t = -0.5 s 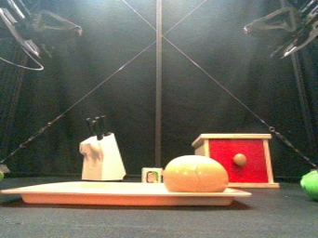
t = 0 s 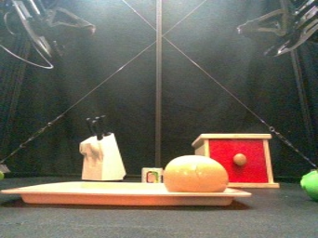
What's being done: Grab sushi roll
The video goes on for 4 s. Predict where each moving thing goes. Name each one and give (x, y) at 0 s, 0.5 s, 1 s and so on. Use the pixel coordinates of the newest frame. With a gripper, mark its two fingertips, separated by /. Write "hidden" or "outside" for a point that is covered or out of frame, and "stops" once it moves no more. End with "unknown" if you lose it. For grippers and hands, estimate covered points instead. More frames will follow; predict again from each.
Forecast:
left gripper: (94, 29)/(93, 33) (112, 58)/(112, 60) (131, 87)/(132, 87) (149, 116)/(152, 114) (151, 141)/(155, 139) (142, 155)/(160, 153) (135, 168)/(164, 167) (134, 178)/(164, 177) (135, 181)/(159, 180)
right gripper: (238, 29)/(239, 33) (237, 40)/(238, 43) (236, 50)/(237, 54) (235, 61)/(236, 65) (235, 62)/(236, 66) (234, 63)/(236, 66) (234, 64)/(236, 67) (234, 66)/(236, 69) (234, 66)/(236, 70)

